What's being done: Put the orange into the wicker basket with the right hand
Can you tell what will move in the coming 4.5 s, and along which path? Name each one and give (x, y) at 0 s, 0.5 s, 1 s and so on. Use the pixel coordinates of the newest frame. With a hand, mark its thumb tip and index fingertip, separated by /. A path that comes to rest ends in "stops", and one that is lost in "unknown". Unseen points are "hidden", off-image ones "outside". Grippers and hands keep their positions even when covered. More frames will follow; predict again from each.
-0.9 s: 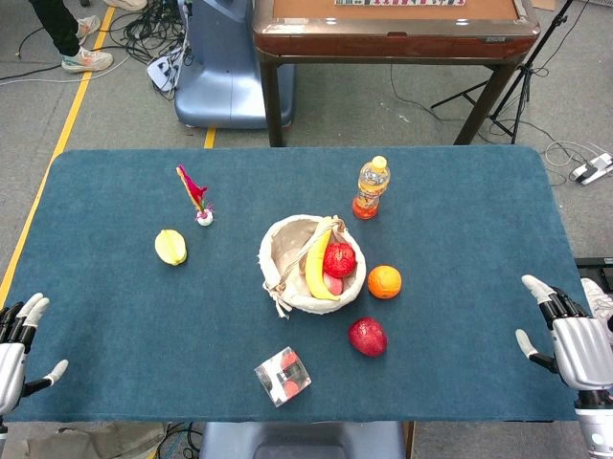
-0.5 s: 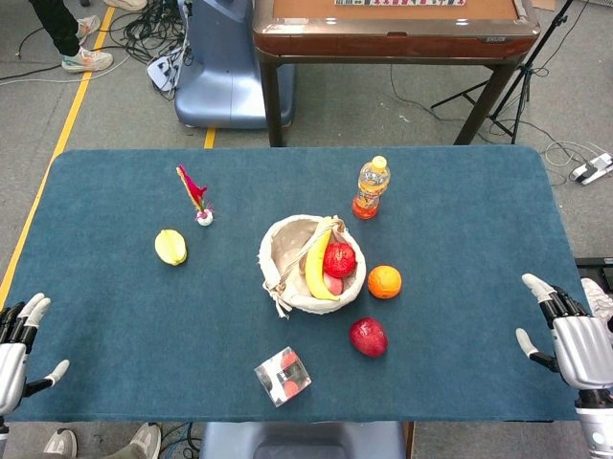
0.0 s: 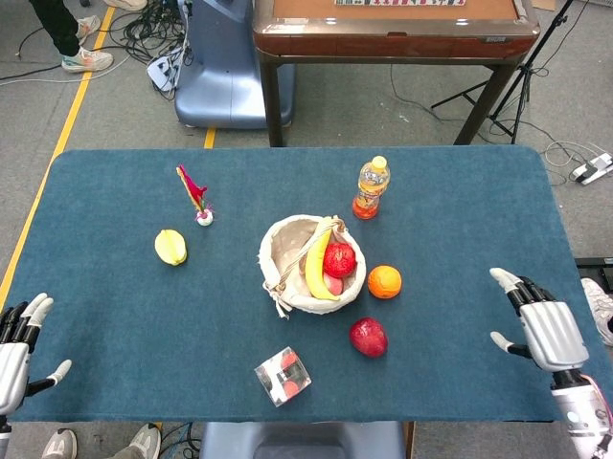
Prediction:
orange: (384, 282) (384, 282) (384, 282) (385, 282) (388, 284) (377, 277) (353, 272) (344, 269) (337, 275) (337, 275)
right robot hand: (492, 334)/(491, 271) (438, 315)/(423, 257) (411, 308)/(396, 257) (395, 304)/(381, 262) (395, 303)/(382, 263) (383, 298)/(372, 255) (359, 293)/(349, 249) (357, 288)/(346, 234) (386, 288)/(377, 232) (448, 288)/(446, 230)

